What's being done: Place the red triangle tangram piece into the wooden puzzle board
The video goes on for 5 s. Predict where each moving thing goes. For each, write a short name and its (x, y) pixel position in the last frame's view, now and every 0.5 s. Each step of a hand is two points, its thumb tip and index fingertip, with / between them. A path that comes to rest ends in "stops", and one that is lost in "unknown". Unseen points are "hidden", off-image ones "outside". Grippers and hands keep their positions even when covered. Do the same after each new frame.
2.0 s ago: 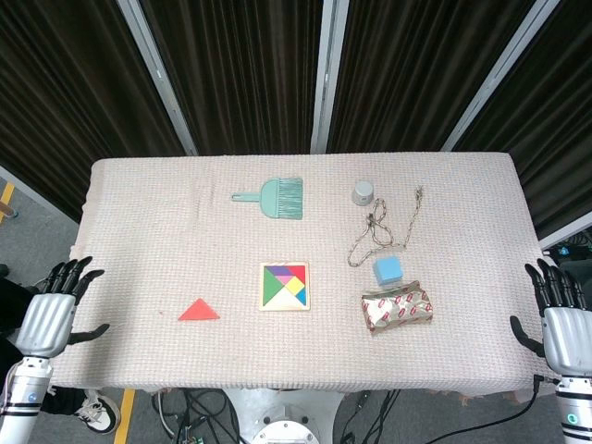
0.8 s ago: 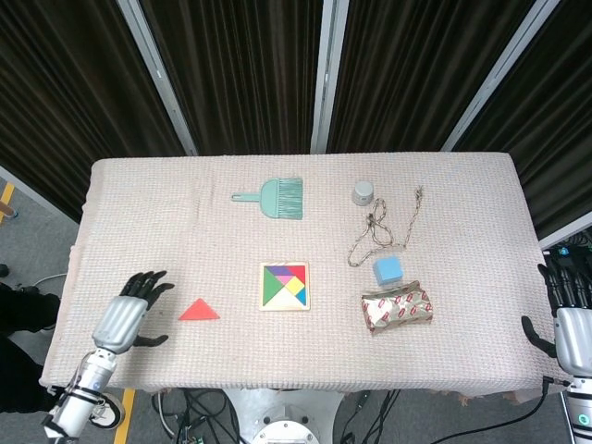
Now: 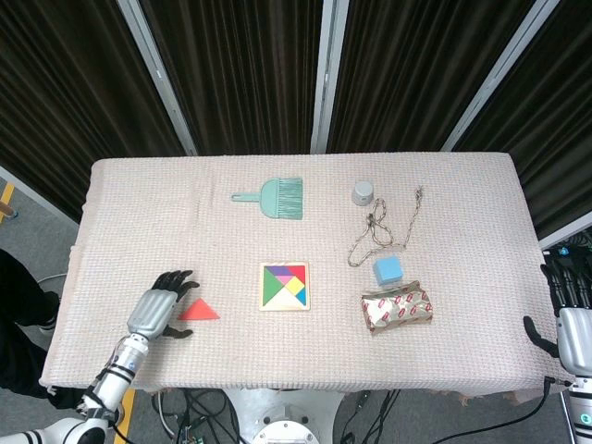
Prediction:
red triangle tangram piece: (199, 311) (199, 311) (199, 310) (199, 309) (199, 308) (206, 302) (229, 295) (260, 295) (277, 298) (282, 296) (283, 292)
left robot hand: (192, 332)/(199, 285) (200, 327)/(205, 283) (199, 320)/(203, 287) (198, 318)/(202, 292) (199, 316)/(202, 293) (206, 310)/(209, 287) (229, 303)/(231, 280) (260, 303)/(262, 281) (276, 306)/(278, 283) (281, 305)/(284, 280) (281, 303)/(286, 273)
right robot hand: (526, 316)/(542, 265) (525, 316)/(541, 265) (527, 317)/(544, 265) (527, 317)/(543, 265) (527, 317)/(543, 265) (528, 316)/(544, 265) (531, 314)/(548, 263) (537, 314)/(555, 262) (542, 314)/(562, 261) (544, 314)/(566, 262) (545, 314)/(567, 262)

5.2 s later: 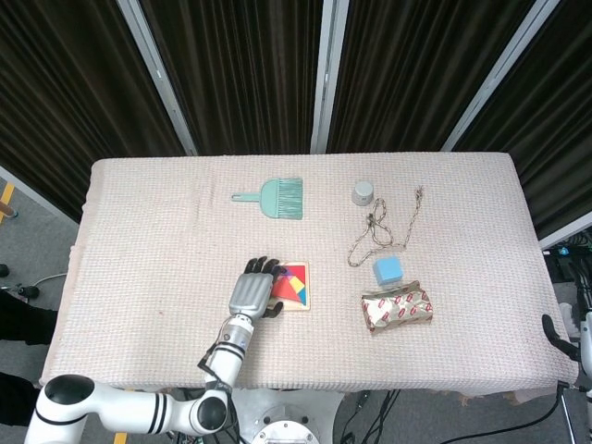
left robot hand: (281, 302)/(287, 270) (264, 296)/(266, 265) (256, 307)/(260, 280) (261, 312)/(266, 288) (262, 318)/(267, 297) (263, 317)/(269, 295) (265, 310)/(272, 285) (268, 311)/(275, 287) stops

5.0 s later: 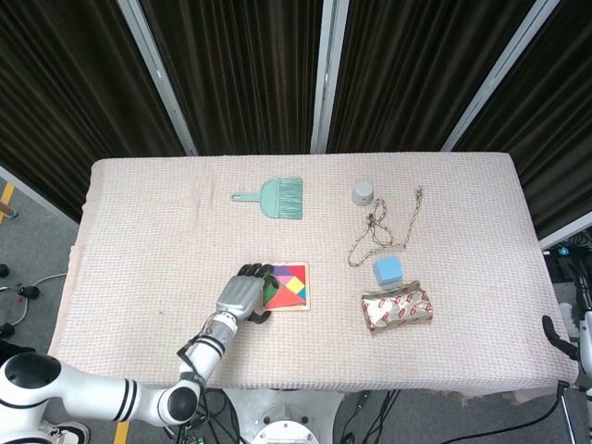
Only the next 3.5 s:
left robot hand: (269, 312)/(278, 287) (272, 314)/(280, 288) (271, 313)/(280, 284) (271, 312)/(279, 280) (274, 312)/(282, 275) (275, 306)/(282, 270) (273, 302)/(279, 265) (175, 291)/(179, 250)
right robot hand: (544, 315)/(567, 264) (545, 315)/(567, 264) (544, 315)/(567, 264) (544, 316)/(567, 264) (547, 317)/(571, 265) (550, 317)/(574, 266) (549, 317)/(574, 266) (523, 318)/(538, 267)

